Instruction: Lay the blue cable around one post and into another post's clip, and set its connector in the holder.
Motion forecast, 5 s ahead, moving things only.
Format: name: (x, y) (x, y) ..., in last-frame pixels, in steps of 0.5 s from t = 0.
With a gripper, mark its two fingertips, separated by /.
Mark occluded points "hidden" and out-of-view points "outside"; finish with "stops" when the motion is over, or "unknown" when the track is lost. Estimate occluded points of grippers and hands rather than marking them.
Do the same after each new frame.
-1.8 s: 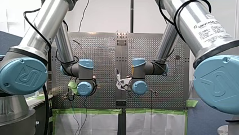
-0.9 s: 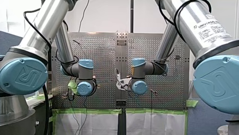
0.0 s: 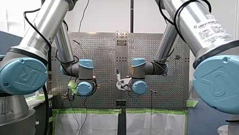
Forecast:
right gripper: (134, 84)/(134, 86) (134, 84)/(134, 86) (134, 84)/(134, 86) (134, 84)/(134, 86) (134, 84)/(134, 86) (134, 84)/(134, 86) (134, 84)/(134, 86) (134, 84)/(134, 86) (133, 84)/(133, 87) (132, 87)/(132, 90) (132, 91)/(132, 93)

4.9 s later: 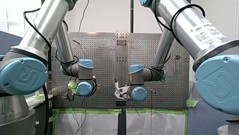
blue cable: (96, 91) (96, 90) (97, 90) (96, 87) (94, 81) (92, 76) (91, 71) (87, 67) (82, 65) (78, 62) (76, 61)
left gripper: (94, 81)/(94, 83) (98, 80)/(98, 83) (101, 79)/(101, 82) (102, 74)/(101, 77) (97, 63)/(97, 65) (93, 52)/(93, 54) (89, 43)/(89, 45) (83, 34)/(83, 37) (78, 34)/(78, 37) (73, 34)/(73, 37) (70, 35)/(70, 37)
right gripper: (132, 91)/(132, 93) (132, 89)/(132, 92) (133, 88)/(133, 90) (132, 80)/(132, 82) (131, 63)/(131, 65) (131, 48)/(131, 50) (131, 35)/(131, 38) (132, 37)/(132, 40) (129, 37)/(129, 40) (126, 38)/(127, 40) (124, 35)/(124, 37)

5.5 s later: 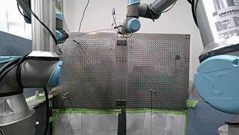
blue cable: (75, 60) (76, 60) (79, 63) (82, 64) (86, 63) (92, 63) (97, 66) (102, 67) (107, 68) (110, 71) (111, 76)
left gripper: (68, 35)/(68, 38) (71, 39)/(71, 41) (72, 44)/(71, 46) (73, 46)/(72, 48) (74, 46)/(73, 48) (74, 46)/(74, 48) stops
right gripper: (122, 31)/(122, 33) (124, 27)/(125, 29) (130, 33)/(130, 35) (135, 42)/(135, 44) (142, 49)/(142, 51) (150, 56)/(150, 59) (157, 70)/(157, 72) (165, 80)/(165, 82) (173, 86)/(173, 89) (176, 92)/(177, 94) (175, 96)/(175, 98)

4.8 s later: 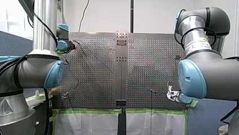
blue cable: (111, 75) (111, 77) (112, 76) (112, 78) (110, 82) stops
left gripper: (76, 46)/(75, 48) (76, 46)/(75, 48) (76, 46)/(76, 48) (75, 46)/(75, 49) (75, 46)/(74, 49) (74, 45)/(73, 48) (72, 42)/(72, 44) (72, 40)/(71, 43) (72, 41)/(72, 43) (73, 42)/(73, 45) (74, 45)/(74, 47)
right gripper: (176, 94)/(176, 96) (174, 99)/(175, 101) (178, 103)/(178, 106) (179, 103)/(179, 106) (177, 103)/(177, 106) (176, 103)/(176, 106) (176, 103)/(176, 106) stops

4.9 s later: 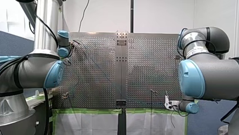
left gripper: (74, 44)/(74, 47) (74, 47)/(74, 49) (74, 48)/(73, 50) (72, 47)/(72, 49) (71, 45)/(70, 48) (71, 44)/(70, 46) (71, 43)/(71, 46) (72, 43)/(71, 46) (72, 43)/(71, 45) (75, 43)/(74, 45) (75, 36)/(74, 37)

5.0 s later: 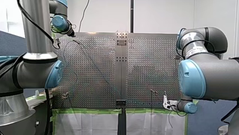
left gripper: (75, 36)/(74, 37) (77, 34)/(75, 35) (79, 31)/(77, 32) (78, 26)/(76, 27) (75, 19)/(73, 20) (75, 20)/(73, 21) (75, 24)/(73, 24) (75, 29)/(73, 29) (75, 32)/(73, 32) stops

